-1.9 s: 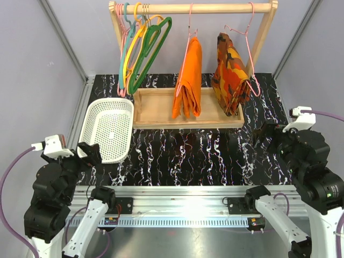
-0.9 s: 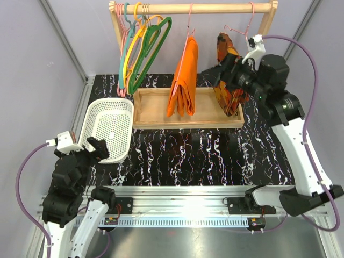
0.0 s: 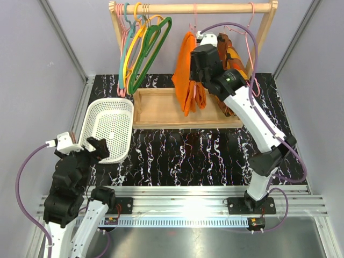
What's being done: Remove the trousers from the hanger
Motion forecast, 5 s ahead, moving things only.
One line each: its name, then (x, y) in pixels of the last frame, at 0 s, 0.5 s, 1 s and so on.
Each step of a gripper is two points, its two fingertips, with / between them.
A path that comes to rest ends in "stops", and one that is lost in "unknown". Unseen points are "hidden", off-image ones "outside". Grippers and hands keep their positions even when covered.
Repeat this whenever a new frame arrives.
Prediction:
orange trousers: (189, 75) (198, 78) (191, 78) (194, 78) (197, 77) (196, 76) (205, 94) (212, 131) (209, 123) (212, 101) (231, 95)
pink wire hanger: (194, 53) (198, 53) (198, 53) (199, 53) (202, 52) (206, 50) (217, 70) (226, 105) (222, 101) (232, 85) (246, 78)
robot's left gripper: (84, 146)/(104, 139) (84, 146)/(104, 139) (85, 146)/(105, 139) (86, 145)/(106, 139) (86, 145)/(106, 139) (89, 145)/(109, 139) (90, 120)/(111, 122) (111, 113)/(130, 120) (142, 117)/(162, 132) (200, 124)/(223, 141) (220, 123)/(245, 140)
robot's right gripper: (194, 71)/(203, 71) (196, 69)/(206, 67) (199, 62)/(204, 61) (201, 68)/(201, 68) (208, 66)/(208, 66) (208, 59)/(208, 59) (222, 74)/(222, 74) (227, 116)/(227, 116) (220, 114)/(220, 114) (229, 99)/(229, 99) (243, 91)/(243, 91)

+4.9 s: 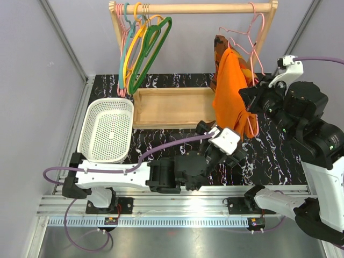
orange trousers: (232, 95) (228, 98) (226, 100) (225, 99) (221, 97) (214, 98) (207, 119) (179, 123) (162, 130) (138, 132) (109, 128)
pink wire hanger: (246, 78) (246, 80) (246, 82) (245, 81) (244, 81) (241, 85) (230, 106) (224, 123) (221, 124) (220, 117) (220, 114)
robot's left gripper: (216, 122)/(240, 139) (224, 119)/(246, 133) (222, 110)/(245, 123) (225, 115)/(244, 125) (219, 107)/(238, 116) (224, 108)/(225, 108) (200, 102)/(200, 102) (171, 90)/(171, 90) (158, 113)/(158, 113) (122, 104)/(123, 104) (93, 105)/(93, 105)
robot's right gripper: (242, 90)/(242, 90) (242, 92)/(242, 92) (241, 93)/(241, 93) (240, 93)/(240, 93) (239, 95)/(239, 95) (236, 98)/(236, 98) (227, 121)/(227, 121) (225, 141)/(225, 141) (225, 140)/(225, 140) (225, 130)/(225, 130) (224, 129)/(224, 129)

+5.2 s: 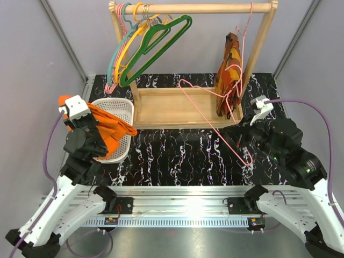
orange trousers: (100, 127) (94, 132) (102, 133) (104, 133) (104, 133) (105, 132) (104, 130) stops
pink wire hanger: (219, 113) (222, 113) (229, 112) (231, 112) (231, 110) (234, 97) (233, 75) (218, 48) (211, 45) (206, 47) (207, 49)
robot's left gripper: (76, 107)/(77, 107) (80, 111)/(80, 111) (90, 115)/(90, 115) (106, 114)/(106, 114) (112, 118)/(112, 117) (106, 112)/(121, 105) (81, 109)/(100, 101) (65, 144)/(87, 133) (59, 155)/(83, 145) (60, 154)/(85, 145) (72, 151)/(97, 146)
robot's right gripper: (224, 128)/(224, 128) (226, 128)/(226, 128) (237, 130)/(237, 130) (236, 131)/(236, 131) (235, 130)/(235, 130) (240, 117)/(240, 117) (235, 93)/(235, 93) (220, 61)/(220, 61) (212, 56)/(212, 56) (205, 61)/(225, 59) (235, 111)/(259, 107)

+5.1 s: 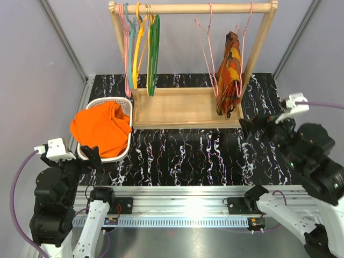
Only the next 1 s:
robot's left gripper: (73, 150)/(97, 146) (79, 149)/(102, 147) (79, 150)/(103, 148)
robot's right gripper: (240, 118)/(263, 114) (257, 141)/(281, 139) (256, 141)/(280, 140)

